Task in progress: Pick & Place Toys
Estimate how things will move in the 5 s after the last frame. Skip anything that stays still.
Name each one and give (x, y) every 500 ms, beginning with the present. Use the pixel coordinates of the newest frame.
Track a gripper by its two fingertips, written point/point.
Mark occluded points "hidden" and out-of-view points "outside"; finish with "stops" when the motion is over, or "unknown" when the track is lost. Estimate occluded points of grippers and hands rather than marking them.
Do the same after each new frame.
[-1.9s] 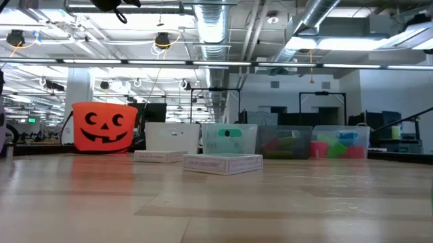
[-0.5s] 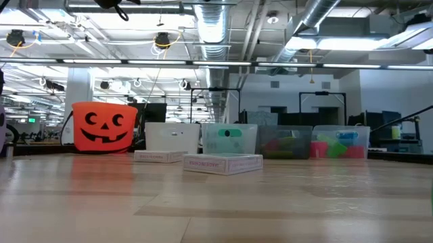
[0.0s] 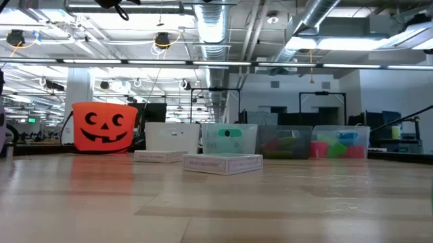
yellow toy block: hidden hidden (313, 11) (322, 33) (334, 67) (334, 98) (334, 128) (336, 136) stops
robot's right gripper: outside outside outside (339, 22)/(339, 22) (328, 65)/(328, 65) (332, 103)/(332, 103) (327, 120)/(329, 121) (316, 106)/(326, 111) (304, 52)/(308, 65) outside/(283, 12) outside

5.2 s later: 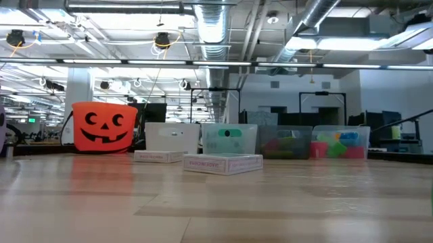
green toy block: (432, 199) (432, 199) (432, 199) (432, 199) (432, 199) (432, 199) (432, 199) (432, 199) (419, 190) (311, 145) (303, 151)
robot's left gripper: outside outside outside outside outside outside outside outside (428, 218)/outside (340, 73)/(346, 66) outside

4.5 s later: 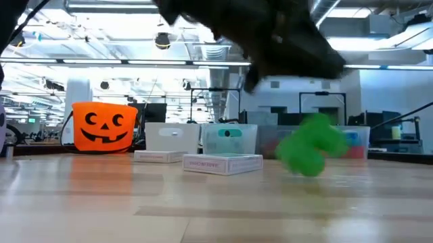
green toy block: (311, 145) (303, 151) (295, 157) (289, 161) (289, 161) (289, 161) (289, 161) (300, 162) (311, 163) (317, 165) (317, 164)
robot's left gripper: (340, 73)/(346, 66) outside (239, 51)/(242, 25) (257, 76)/(248, 57) (270, 107)/(260, 95) (295, 121)/(288, 110) (293, 121)/(277, 106) (291, 156)/(277, 147) (297, 153)/(281, 143) (300, 150)/(285, 141) (297, 150)/(288, 145)
robot's right gripper: outside outside outside outside outside/(282, 8) outside/(284, 8) outside/(287, 9) outside/(289, 5) stops

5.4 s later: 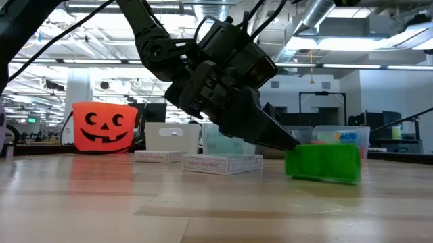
green toy block: (323, 163) (349, 144) (367, 160) (384, 176) (388, 180) (388, 180) (388, 180) (388, 178) (369, 100) hidden hidden
robot's left gripper: (296, 149)/(292, 147) (298, 113)/(296, 111) (289, 34)/(288, 29) (299, 3)/outside (401, 30)/outside (375, 101)/(414, 45) (378, 167)/(425, 138) (352, 206)/(386, 198) (339, 191)/(354, 183) outside outside
robot's right gripper: outside/(290, 4) outside/(289, 4) outside/(289, 4) outside/(291, 0) outside outside outside outside outside outside outside

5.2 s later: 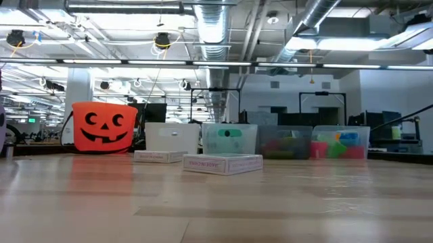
green toy block: hidden hidden hidden hidden hidden hidden (330, 3) (335, 28) (329, 71) (325, 122) (336, 140)
robot's right gripper: outside outside outside outside outside outside outside (335, 26)/(341, 28) (324, 75)/(330, 77) (315, 90)/(324, 91) (301, 84)/(308, 91)

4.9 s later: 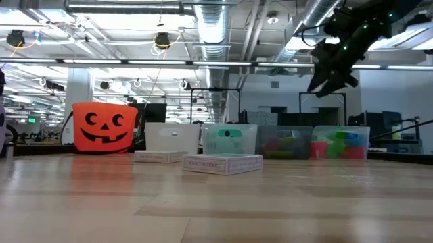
white and pink card box: (223, 164) (223, 164) (223, 164) (223, 164) (223, 164) (223, 164) (223, 164) (223, 164) (236, 165) (266, 166) (273, 166)
robot's left gripper: outside outside outside (268, 43)/outside (214, 123)/(246, 95) (196, 132)/(236, 105) (213, 124)/(259, 87) (184, 136)/(228, 110) (198, 166)/(245, 146) (245, 145)/(295, 105) (325, 54)/outside
robot's right gripper: (308, 92)/(317, 97) (287, 45)/(285, 59) (284, 16)/(280, 31) outside outside outside outside/(298, 1) outside/(298, 1) outside/(299, 2) outside/(300, 3) outside/(303, 6)

